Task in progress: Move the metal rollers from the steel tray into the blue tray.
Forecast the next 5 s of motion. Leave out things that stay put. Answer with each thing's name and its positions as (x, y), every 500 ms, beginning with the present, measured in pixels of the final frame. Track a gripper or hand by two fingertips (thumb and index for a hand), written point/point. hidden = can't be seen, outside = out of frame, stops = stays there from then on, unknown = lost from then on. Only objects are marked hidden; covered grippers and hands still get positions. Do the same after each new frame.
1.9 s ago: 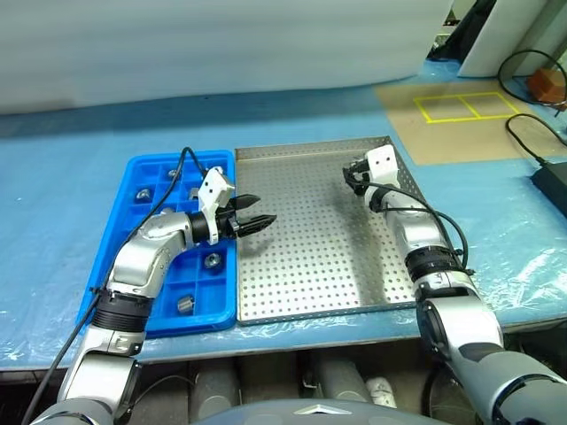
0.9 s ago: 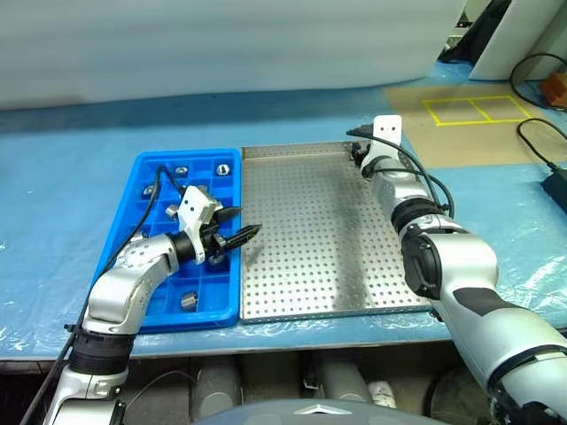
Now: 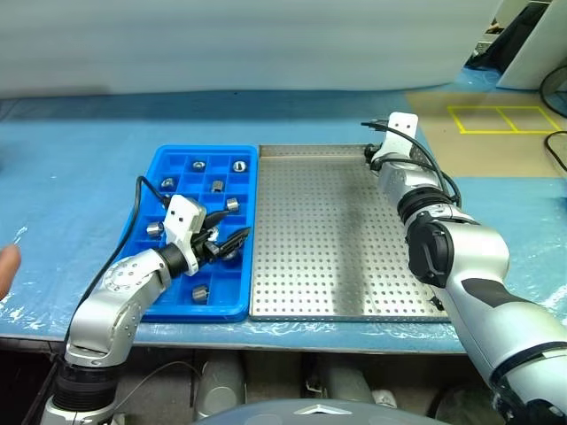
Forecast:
left gripper: (229, 211)/(251, 228) (254, 232)/(280, 246) (227, 238)/(256, 250) (192, 246)/(226, 253) (176, 245)/(213, 250) (183, 243)/(219, 248) (190, 241)/(224, 247) stops
right gripper: (369, 156)/(388, 154) (375, 147)/(399, 152) (379, 149)/(406, 157) (387, 155)/(415, 163) (410, 157)/(438, 168) (445, 166)/(470, 179) (464, 183)/(487, 197) (465, 187)/(487, 200) (462, 187)/(485, 201) (469, 180)/(490, 199) (468, 184)/(487, 200)
human hand: (0, 241)/(15, 248) (39, 199)/(76, 205) (117, 172)/(143, 183) (192, 150)/(207, 166) (274, 177)/(284, 192) (312, 227)/(322, 246) (327, 290)/(326, 307) (314, 308)/(308, 323) (285, 342)/(289, 346) (242, 372)/(264, 359) (172, 391)/(215, 375)

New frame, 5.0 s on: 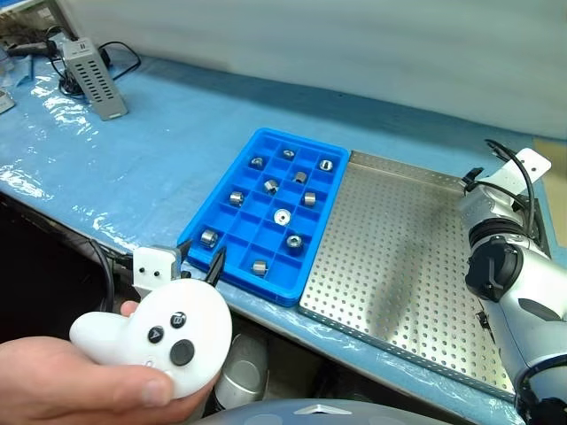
metal roller: hidden hidden hidden hidden hidden (314, 112) (242, 170) (191, 234) (214, 226) hidden (153, 263)
left gripper: (192, 239)/(225, 246) (197, 241)/(229, 249) (199, 240)/(231, 247) (189, 233)/(220, 241) (177, 225)/(206, 235) (165, 217)/(192, 228) (124, 229)/(157, 237) (91, 243)/(130, 246) (133, 223)/(167, 230) (230, 189)/(256, 203) (268, 166)/(295, 179)
right gripper: (468, 184)/(487, 200) (465, 197)/(480, 205) (452, 200)/(464, 205) (410, 175)/(422, 177) (360, 144)/(369, 142) (309, 112)/(317, 107) (241, 173)/(246, 166) (190, 236)/(194, 229) (220, 219)/(226, 210) (271, 177)/(287, 165) (349, 164)/(379, 159)
human hand: (172, 391)/(215, 375) (84, 416)/(158, 376) (152, 383)/(175, 381) outside outside outside outside outside outside outside outside

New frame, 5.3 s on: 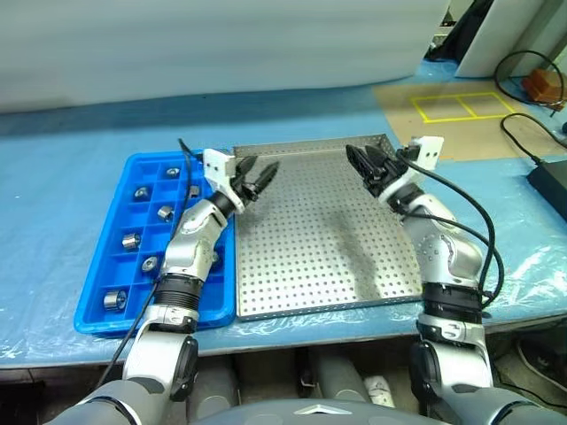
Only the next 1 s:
left gripper: (257, 156)/(279, 162) (234, 147)/(245, 149) (224, 142)/(257, 148)
right gripper: (346, 145)/(366, 145) (324, 141)/(333, 141) (320, 130)/(346, 132)

